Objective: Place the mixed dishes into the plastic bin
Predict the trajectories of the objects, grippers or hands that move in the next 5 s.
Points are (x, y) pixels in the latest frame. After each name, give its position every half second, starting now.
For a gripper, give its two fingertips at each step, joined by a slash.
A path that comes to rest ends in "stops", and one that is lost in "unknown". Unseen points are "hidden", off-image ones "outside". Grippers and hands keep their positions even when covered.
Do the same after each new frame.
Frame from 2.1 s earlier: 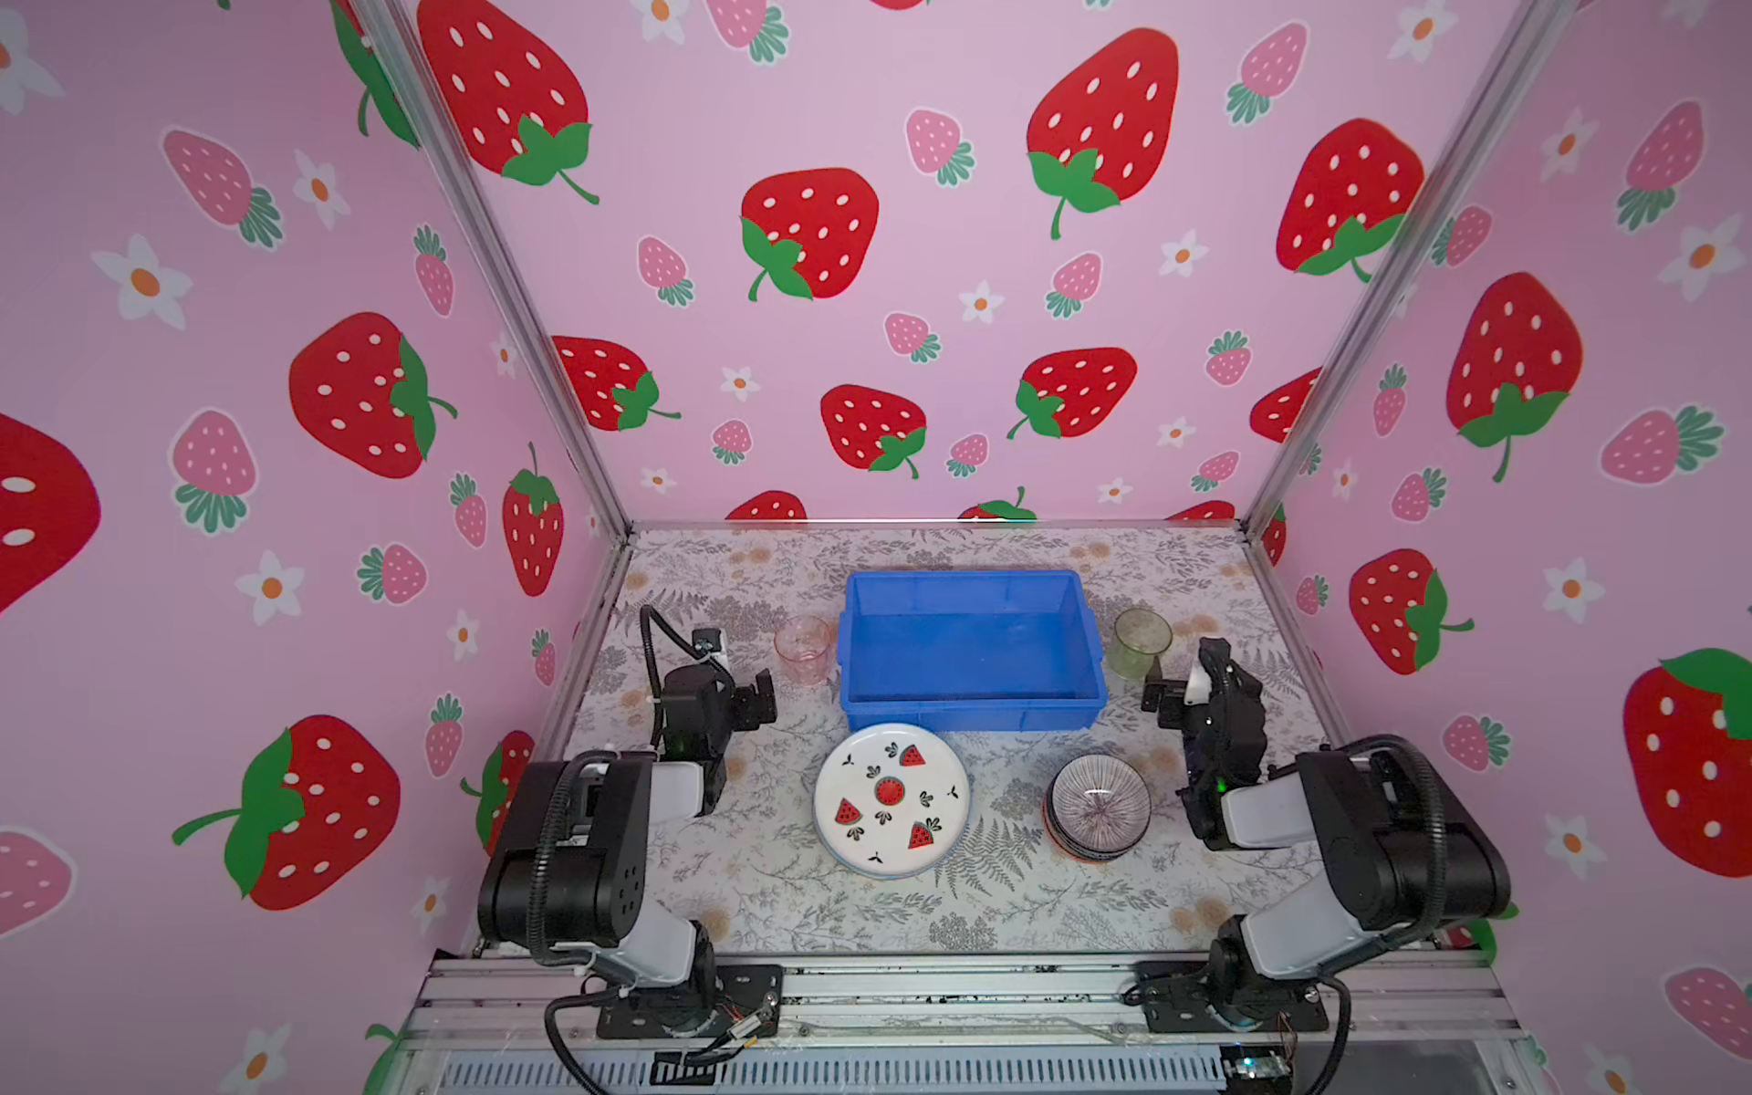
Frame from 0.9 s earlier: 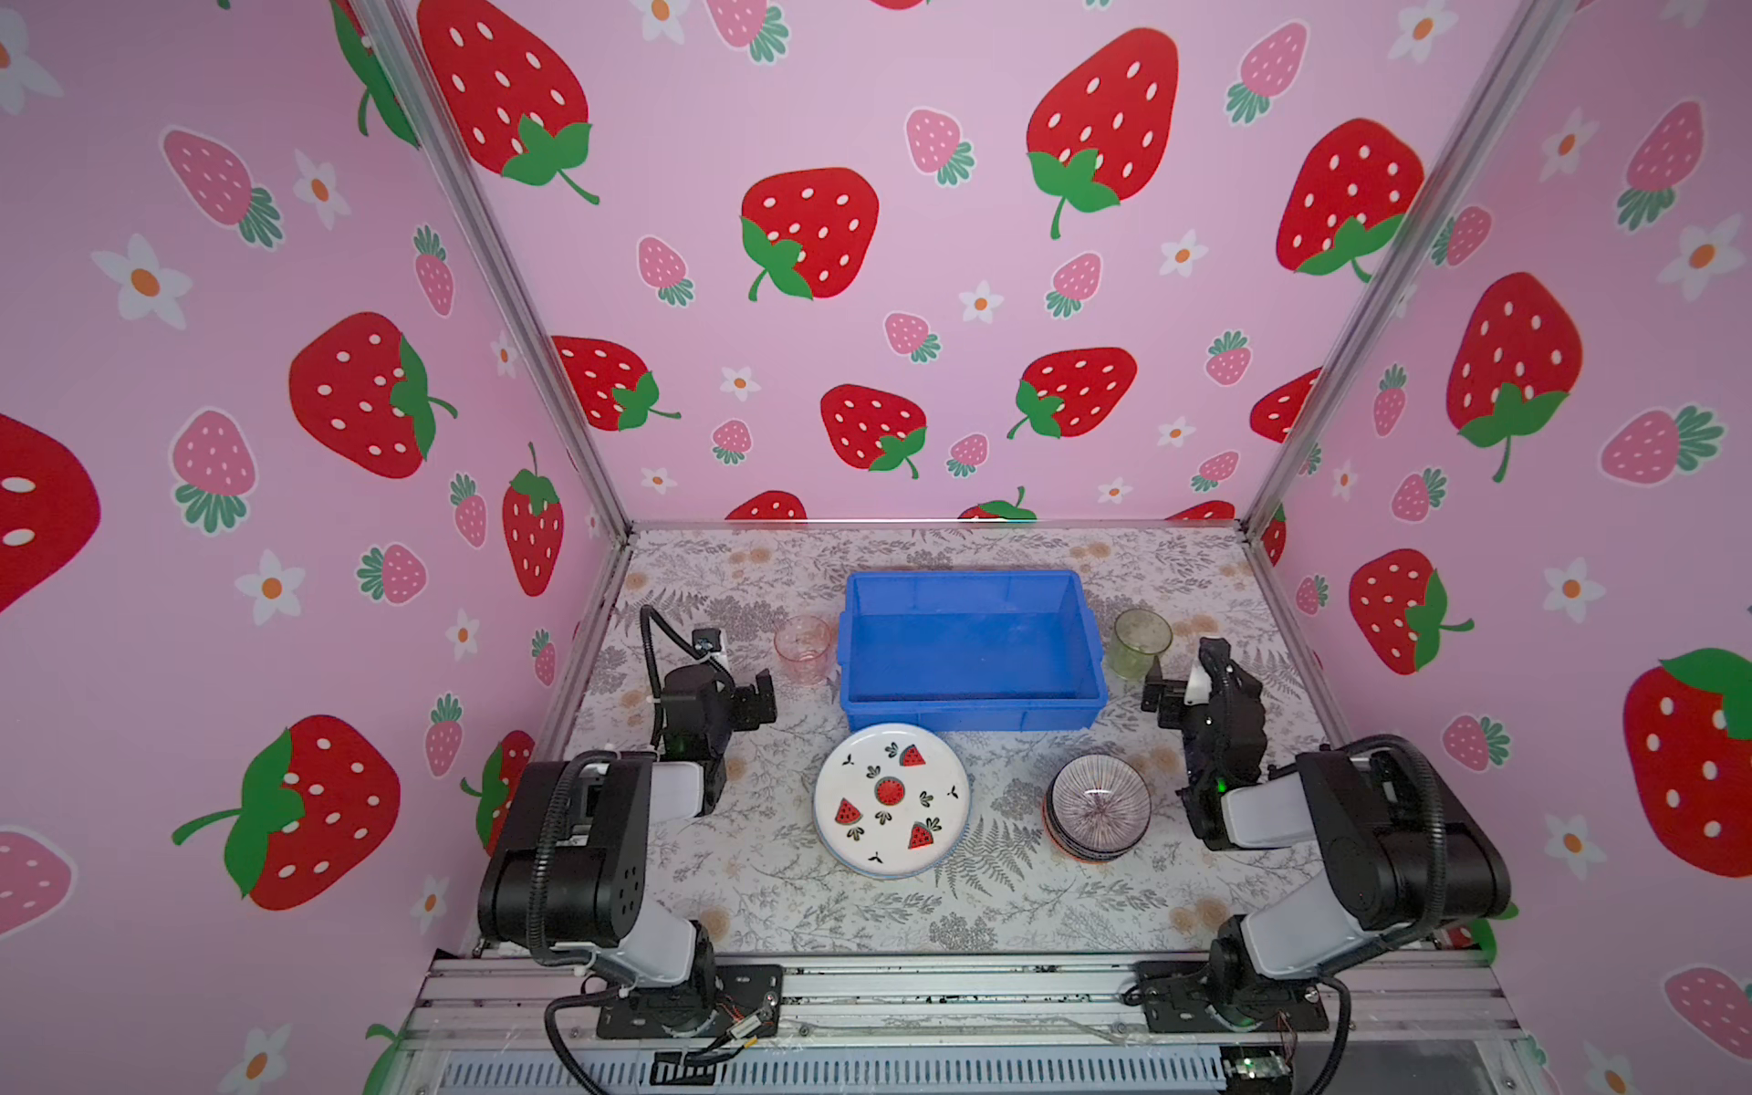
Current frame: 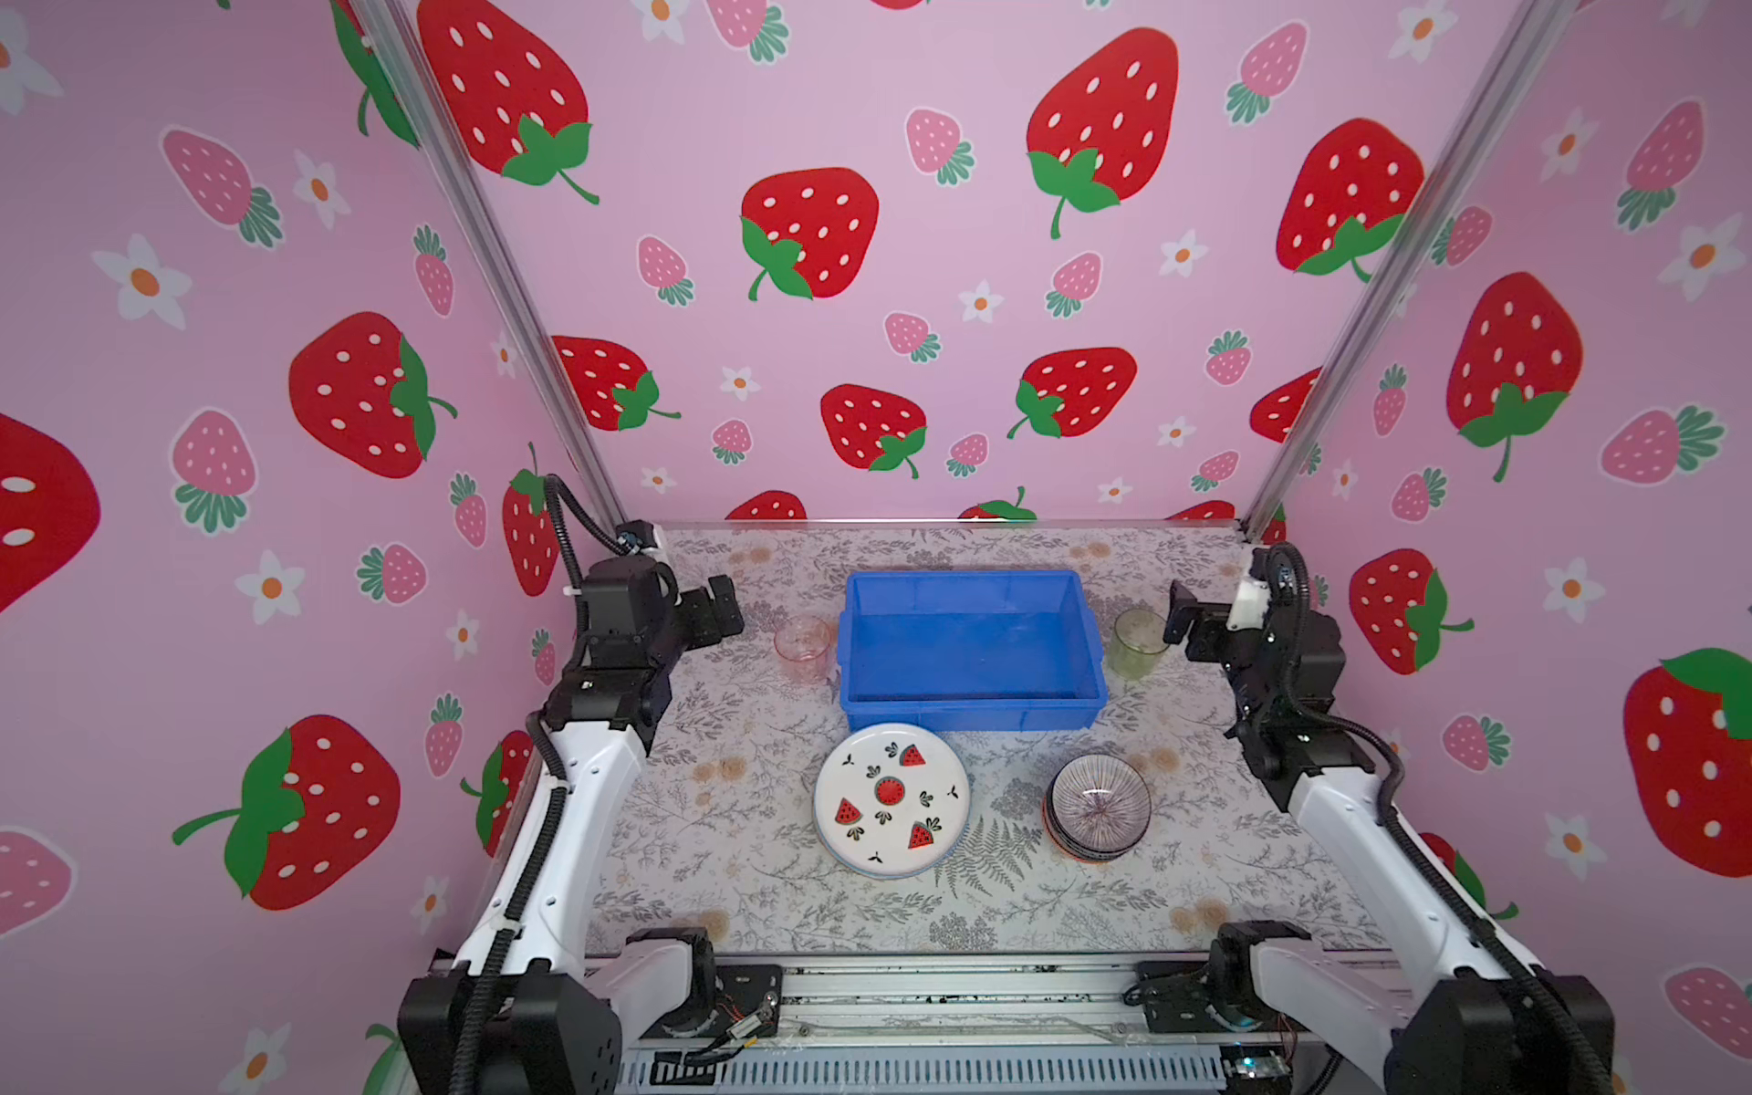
left gripper: (726, 575)/(714, 589) (766, 594)/(777, 608) (786, 602)/(794, 619) (815, 617)/(822, 631) (853, 632)/(858, 644) (860, 632)/(865, 645) (865, 634)/(870, 648) (863, 642)/(869, 656) (858, 659)/(863, 673) (853, 690)/(858, 705) (853, 724)/(858, 740)
right gripper: (1174, 580)/(1183, 597) (1166, 624)/(1166, 643) (1150, 649)/(1150, 665) (1132, 676)/(1132, 691) (1114, 714)/(1114, 728) (1114, 737)/(1116, 756) (1109, 754)/(1112, 775) (1084, 746)/(1085, 764) (1047, 742)/(1047, 757) (1006, 743)/(1006, 757) (977, 753)/(977, 769)

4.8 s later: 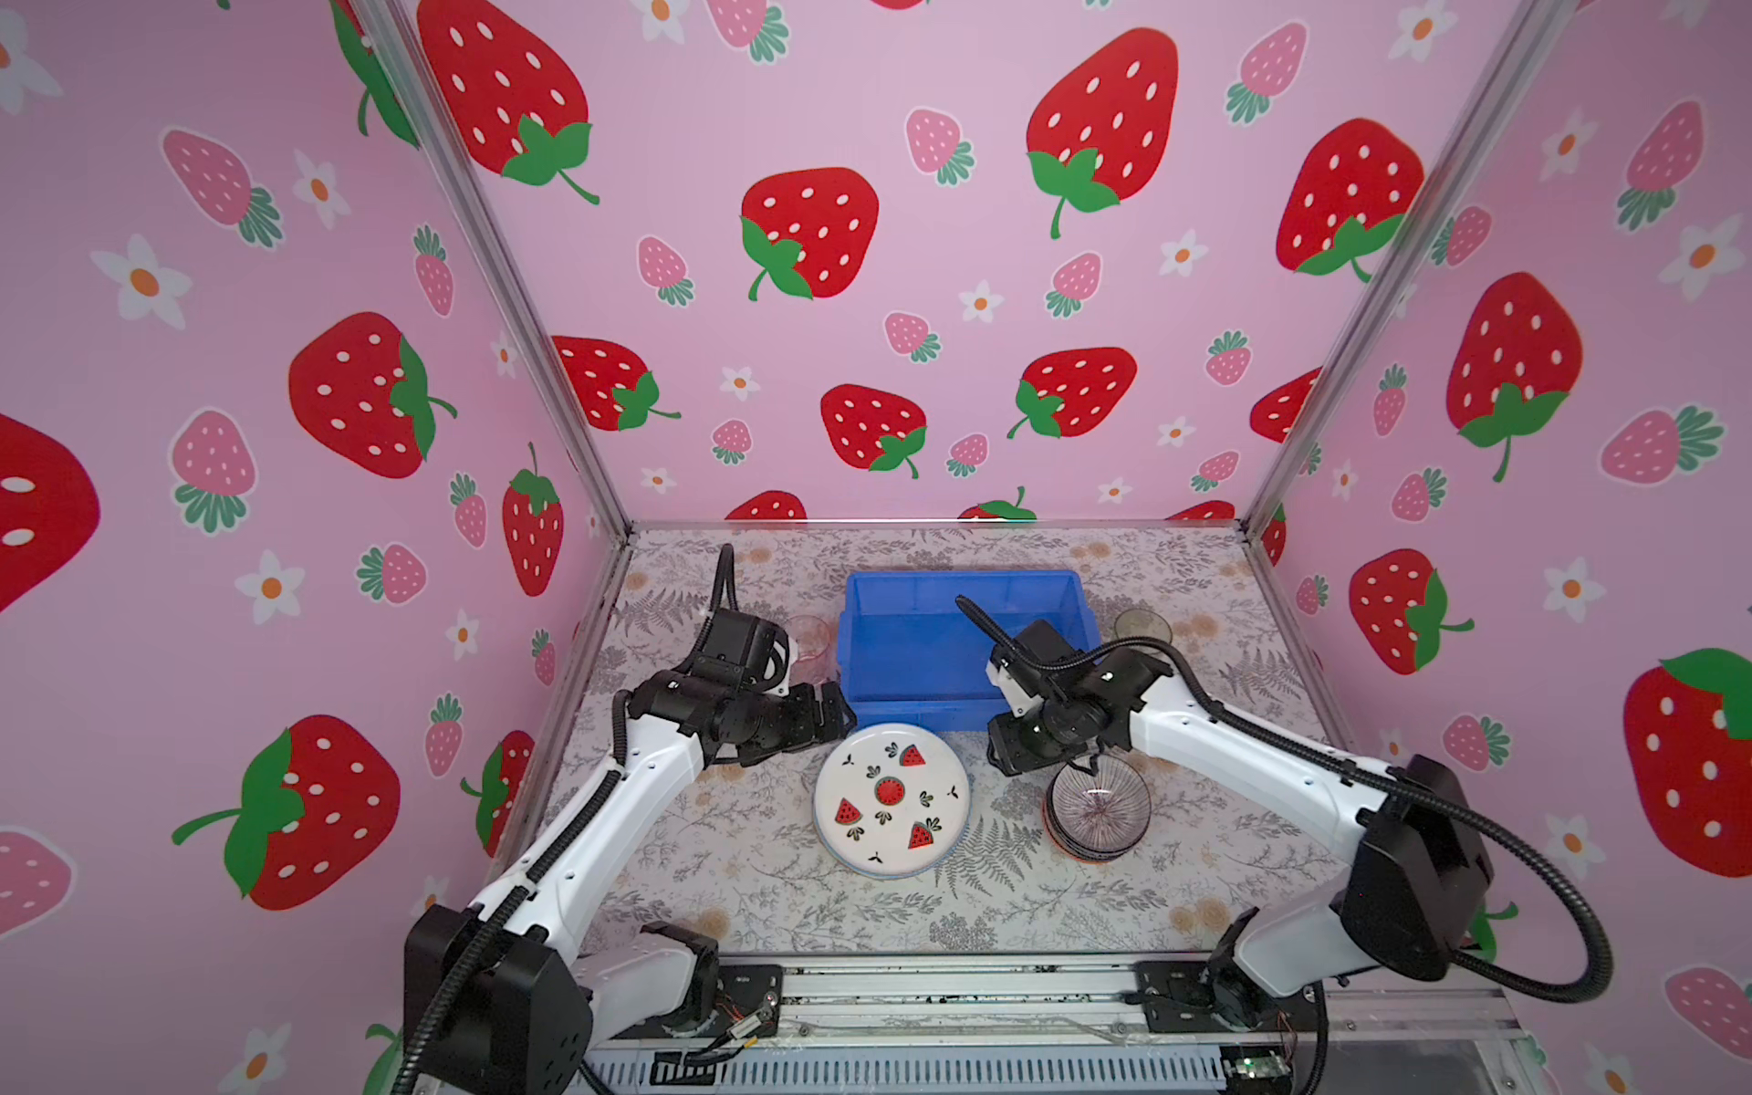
left gripper: (851, 706)/(857, 723) (854, 740)/(860, 756) (856, 748)/(862, 762) (849, 754)/(857, 768) (854, 759)/(859, 775) (853, 761)/(858, 777) (852, 763)/(857, 780) (847, 781)/(846, 795) (835, 792)/(832, 802) stops
right gripper: (988, 745)/(988, 758) (964, 763)/(964, 779) (948, 775)/(948, 788) (936, 775)/(936, 789) (933, 780)/(933, 791) stops

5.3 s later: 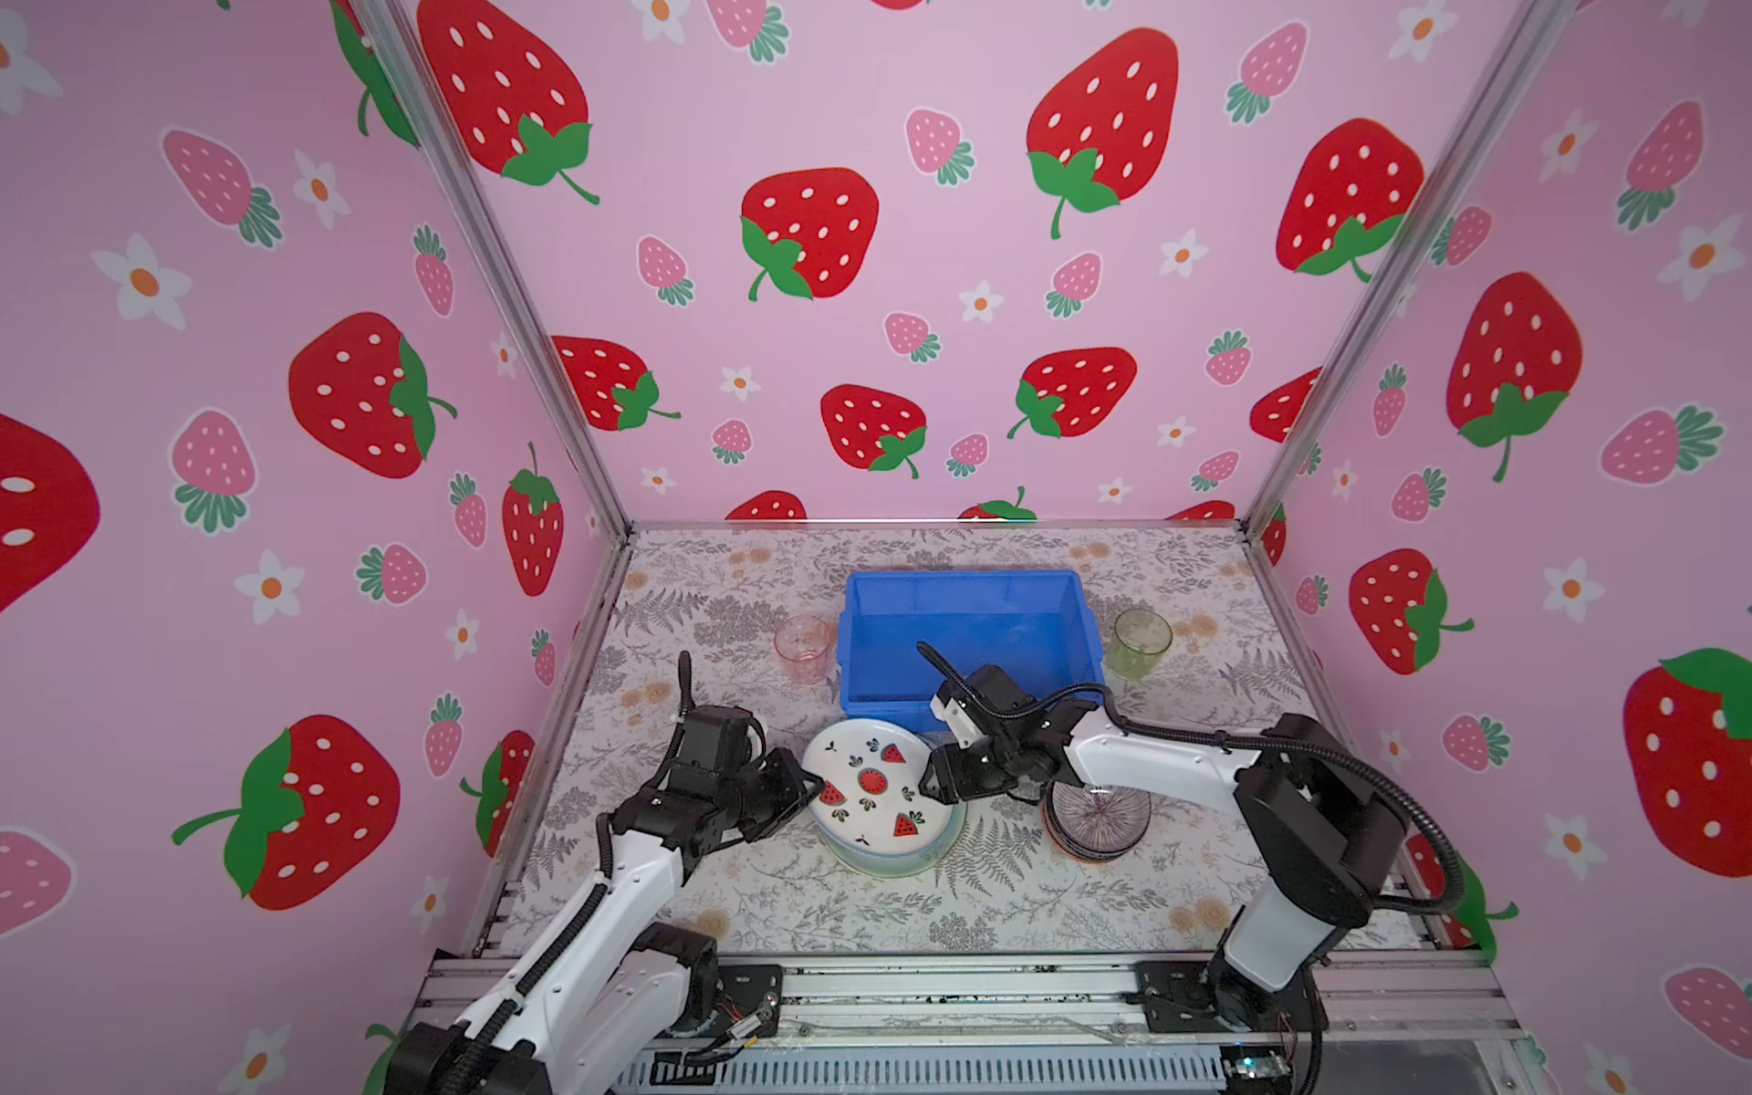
white watermelon plate: (879, 788) (879, 794) (886, 793) (896, 765) (906, 729) (911, 714) (918, 710) (922, 705) (929, 668) (936, 636) (938, 631)
left gripper: (824, 780)/(821, 788) (824, 786)/(821, 794) (829, 785)/(827, 793) (839, 757)/(836, 765) (848, 723)/(845, 729) (853, 707)/(850, 714) (860, 704)/(857, 712) (873, 701)/(860, 714) (859, 665)/(846, 679) (844, 626)/(834, 638) (840, 611)/(832, 622)
right gripper: (920, 783)/(920, 794) (912, 781)/(914, 794) (931, 738)/(939, 752) (953, 725)/(966, 736) (958, 721)/(971, 729) (959, 711)/(969, 718) (969, 707)/(973, 712) (976, 700)/(979, 705) (980, 662)/(983, 668) (984, 633)/(987, 638) (983, 631)/(986, 636)

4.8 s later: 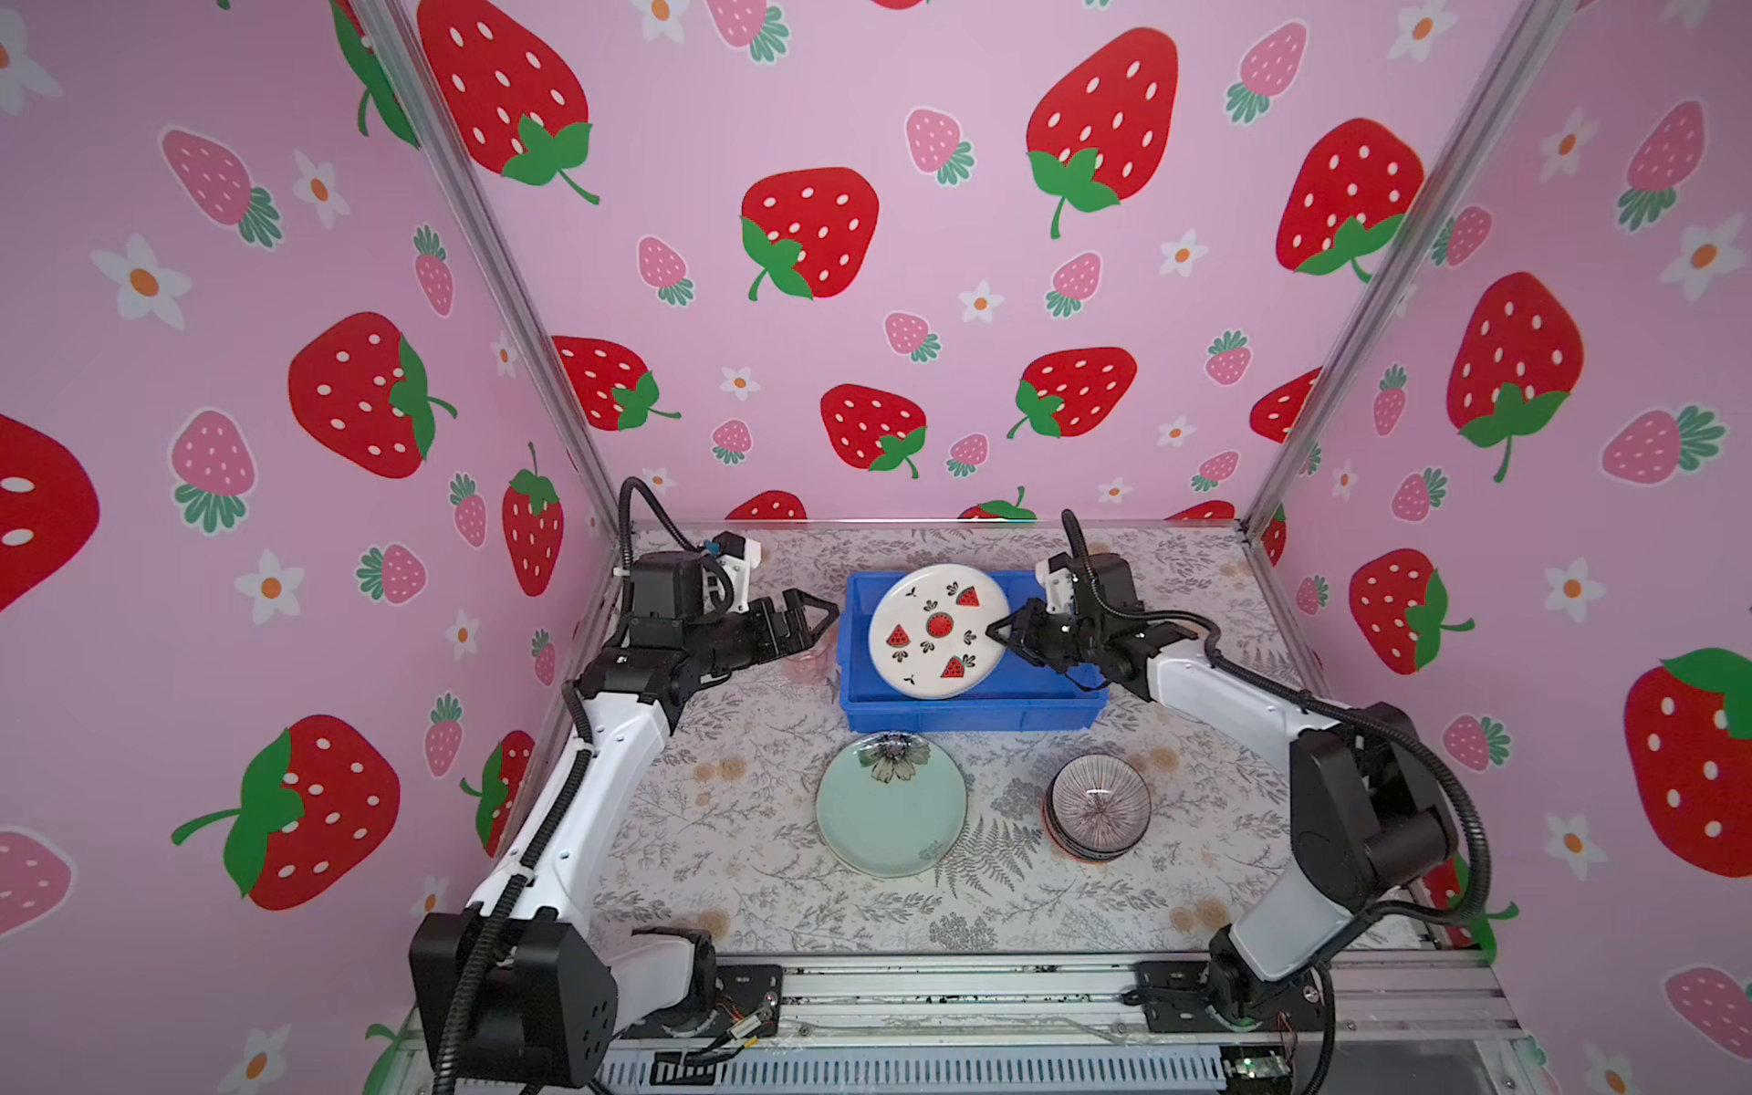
left gripper: (840, 608)/(832, 619) (840, 616)/(832, 627) (838, 616)/(829, 627) (838, 616)/(829, 627) (838, 616)/(830, 627) (840, 616)/(832, 627) (840, 614)/(832, 625) (836, 615)/(828, 626) (821, 652)/(816, 664) (816, 706)/(815, 720) (845, 768)/(849, 782)
right gripper: (985, 630)/(988, 635) (980, 632)/(983, 638) (971, 638)/(974, 644) (966, 642)/(969, 648) (965, 648)/(969, 654) (961, 646)/(969, 654) (968, 653)/(976, 663) (965, 628)/(973, 641) (946, 643)/(954, 657) (928, 686)/(936, 700) (923, 759)/(931, 771)

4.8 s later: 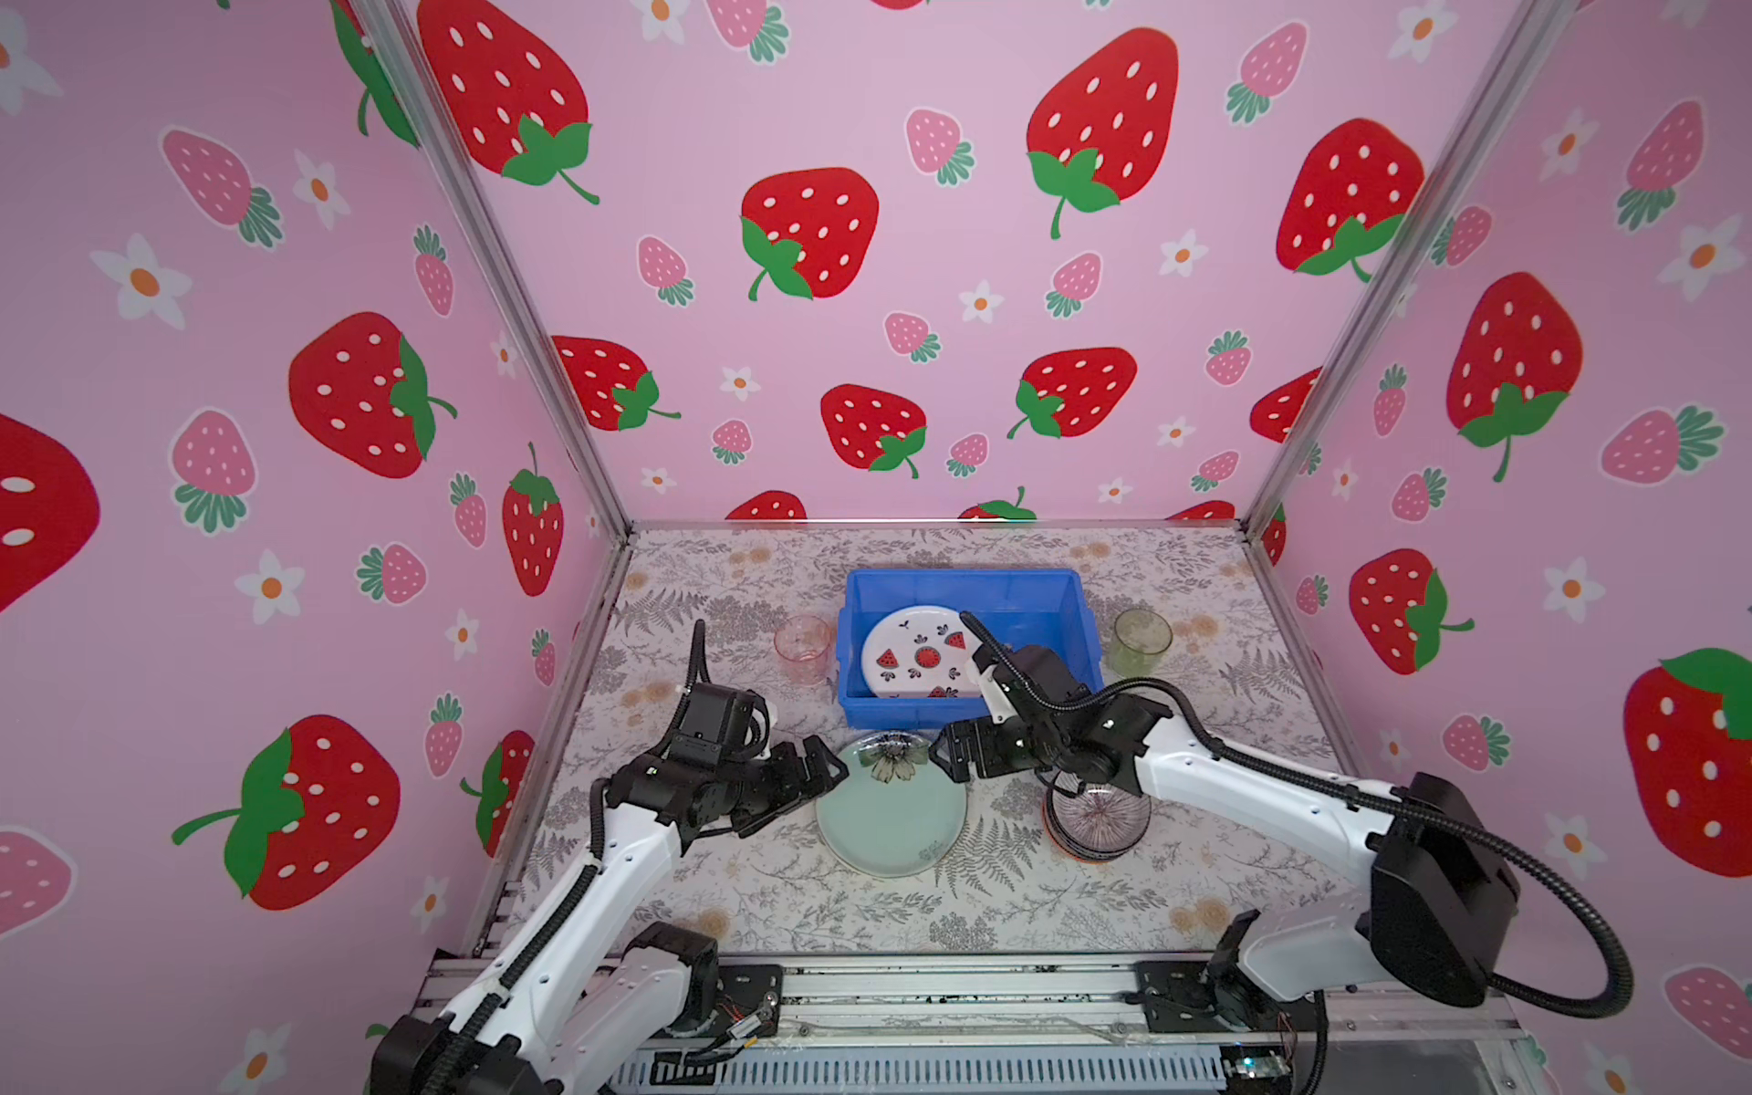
left gripper: (840, 764)/(846, 777) (851, 775)/(854, 788) (851, 783)/(854, 794) (853, 781)/(856, 794) (853, 783)/(853, 796) (850, 788)/(847, 800) (846, 794)/(841, 804) (838, 800)/(834, 809) (832, 805)/(829, 813) (830, 796)/(827, 804) (825, 789)/(822, 798)
right gripper: (928, 750)/(936, 764) (914, 772)/(923, 783) (909, 783)/(914, 794) (905, 785)/(910, 796) (900, 786)/(906, 797) stops

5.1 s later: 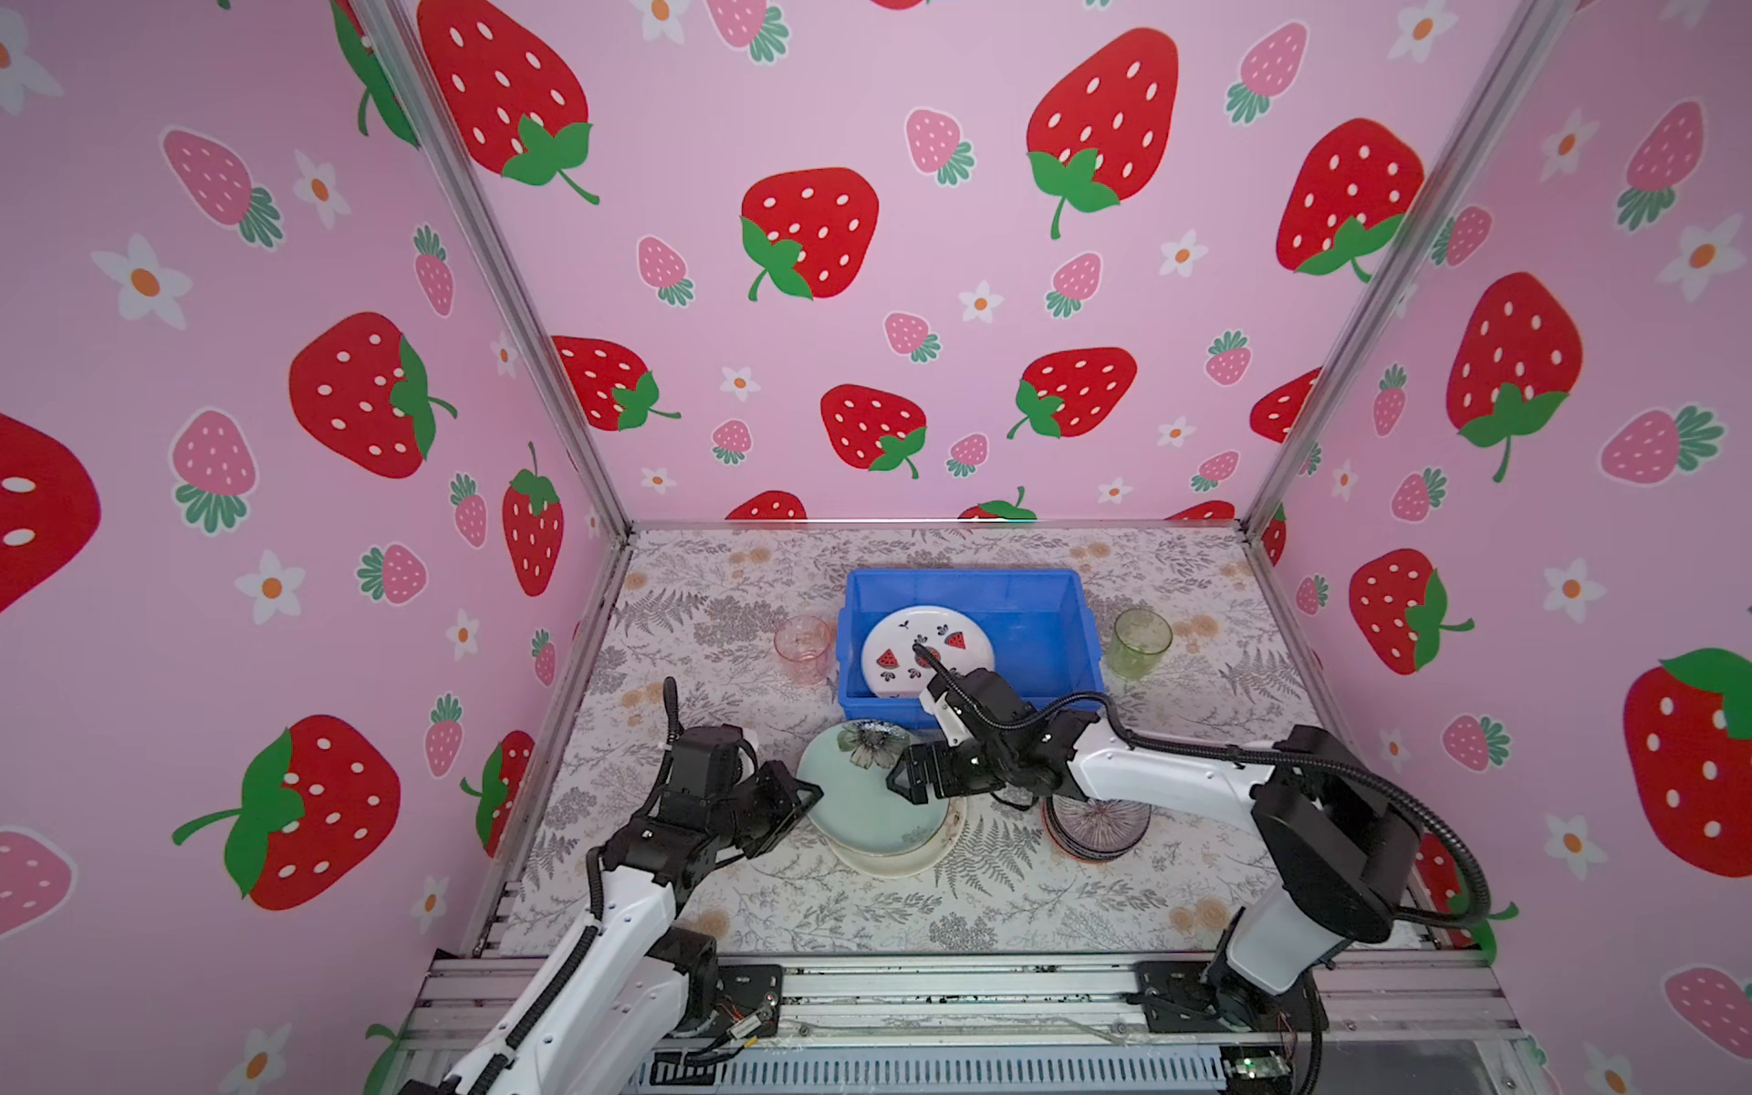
green flower plate: (873, 786) (879, 775) (898, 734) (905, 719) (906, 714) (911, 714) (907, 723) (908, 713) (917, 662) (936, 635) (931, 630)
left gripper: (824, 788)/(821, 797) (824, 777)/(821, 783) (841, 726)/(839, 733) (848, 708)/(846, 716) (851, 704)/(849, 712) (854, 704)/(851, 710) (867, 699)/(856, 711) (868, 683)/(855, 699) (843, 638)/(835, 652) (838, 567)/(829, 580) (827, 575)/(821, 589)
right gripper: (887, 780)/(892, 791) (931, 712)/(942, 725) (948, 720)/(961, 730) (951, 715)/(964, 723) (950, 704)/(961, 712) (957, 706)/(961, 712) (958, 711)/(961, 716) (960, 700)/(963, 708) (972, 657)/(975, 662) (985, 632)/(988, 638) (977, 627)/(980, 632)

